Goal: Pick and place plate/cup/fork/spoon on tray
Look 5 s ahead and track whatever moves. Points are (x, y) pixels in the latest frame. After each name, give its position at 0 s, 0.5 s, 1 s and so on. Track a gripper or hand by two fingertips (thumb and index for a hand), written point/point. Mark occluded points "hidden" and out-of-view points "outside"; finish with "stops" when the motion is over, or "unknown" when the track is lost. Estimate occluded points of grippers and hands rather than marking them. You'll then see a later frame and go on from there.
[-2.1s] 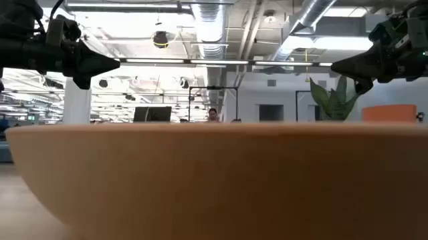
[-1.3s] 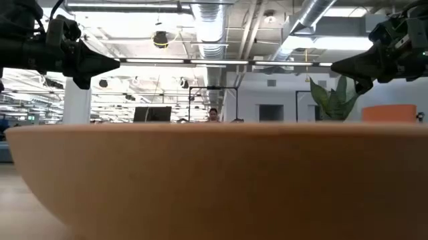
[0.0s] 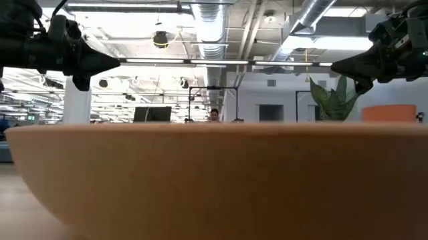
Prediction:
robot's left gripper: (120, 65)/(120, 65) (130, 77)/(130, 77) (103, 111)/(103, 111) (74, 130)/(81, 131) (62, 130)/(71, 133) (98, 116)/(107, 117) (86, 127)/(93, 130) (90, 139)/(98, 143) (116, 152)/(116, 152) (139, 136)/(139, 136) (95, 133)/(101, 136)

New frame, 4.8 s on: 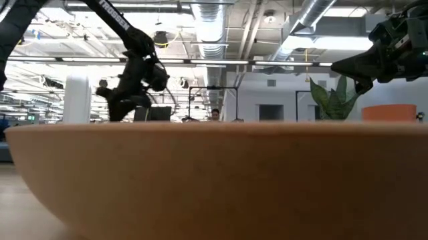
blue tray: (60, 152) (60, 152) (61, 150) (70, 141) (98, 129) (136, 120) (166, 125) (186, 127) (197, 127) hidden hidden
robot's left gripper: (110, 125)/(113, 126) (86, 146)/(95, 150) (91, 149)/(95, 150) (100, 135)/(103, 136) (130, 118)/(131, 118) (164, 106)/(164, 107) (198, 113)/(198, 113) (221, 112)/(221, 112) (226, 119)/(227, 119) (230, 122)/(230, 122) (233, 129)/(233, 129)

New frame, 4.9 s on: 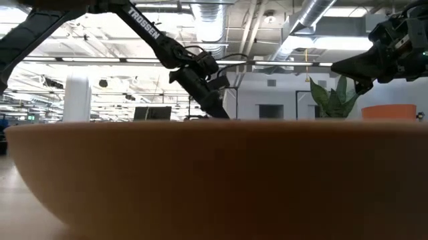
peach plate: (231, 181) (231, 181) (231, 181) (221, 177) stops
black boxy device: hidden hidden (179, 1) (157, 8) (109, 15) (73, 23) (63, 17) hidden hidden hidden hidden
human hand: outside outside (40, 37)/(90, 13) (3, 67)/(40, 33) outside outside outside outside outside outside outside
robot's left gripper: (231, 124)/(232, 124) (233, 131)/(233, 131) (232, 132)/(232, 132) (229, 136)/(228, 136) (216, 141)/(216, 141) (206, 146)/(206, 146) (206, 147)/(206, 148) (203, 128)/(203, 128) (153, 112)/(153, 112) (71, 105)/(71, 105) (75, 130)/(75, 130)

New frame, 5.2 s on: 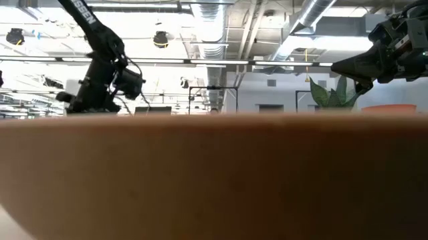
robot's left gripper: (71, 139)/(71, 139) (66, 153)/(66, 153) (84, 152)/(84, 152) (92, 152)/(92, 152) (83, 140)/(83, 140) (118, 107)/(118, 107) (103, 117)/(103, 117) (144, 95)/(144, 95) stops
robot's right gripper: (332, 68)/(331, 71) (332, 68)/(331, 71) (332, 69)/(331, 71) (332, 68)/(331, 71) (332, 68)/(331, 71) (332, 68)/(331, 70) (332, 52)/(331, 55) (328, 55)/(328, 56) (318, 68)/(315, 78) (286, 107)/(284, 123) (290, 150)/(289, 151)

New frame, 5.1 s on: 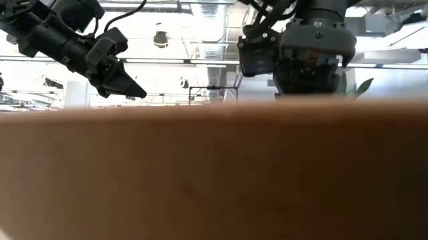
peach plate: (218, 171) (233, 169) (217, 83) (199, 107) (181, 131) (177, 137) (167, 145) (157, 147) stops
robot's left gripper: (145, 96)/(145, 96) (145, 96)/(145, 96) (145, 96)/(145, 96) (140, 87)/(140, 87) (139, 89)/(139, 89) (136, 93)/(136, 93) (135, 94)/(135, 94) (134, 96)/(134, 96) (129, 101)/(129, 101) (104, 120)/(104, 120) (75, 144)/(75, 144)
robot's right gripper: (290, 154)/(289, 155) (290, 156)/(290, 156) (256, 97)/(256, 98) (221, 101)/(222, 101) (215, 129)/(215, 129) (215, 129)/(216, 129) (207, 136)/(208, 137) (199, 137)/(202, 138) (213, 114)/(216, 115) (258, 111)/(259, 111) (283, 121)/(283, 121)

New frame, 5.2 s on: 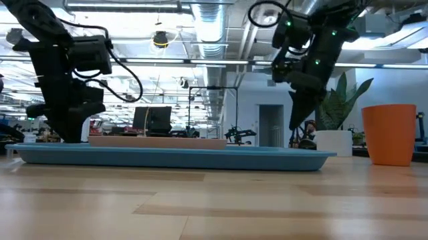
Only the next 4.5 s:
peach plate: (157, 148) (167, 148) (174, 148) (180, 148) (177, 149) stops
blue tray: (172, 157) (185, 157) (195, 157) (202, 158) (199, 159) stops
orange cup: (389, 134) (389, 134) (389, 134) (389, 134) (389, 134) (389, 134) (389, 134) (417, 135) (417, 135) (397, 125)
robot's left gripper: (76, 148)/(77, 148) (82, 148)/(83, 148) (83, 148)/(84, 148) (83, 147)/(83, 147) (81, 144)/(81, 144) (82, 138)/(82, 138) (109, 121)/(109, 121) (115, 118)/(115, 118) (115, 118)/(115, 118) (121, 113)/(121, 113)
robot's right gripper: (291, 129)/(291, 129) (312, 145)/(312, 145) (319, 153)/(319, 153) (320, 154)/(320, 154) (321, 154)/(321, 154) (320, 148)/(320, 148) (324, 113)/(324, 113) (391, 108)/(390, 107) (411, 106)/(410, 103) (406, 113)/(406, 113)

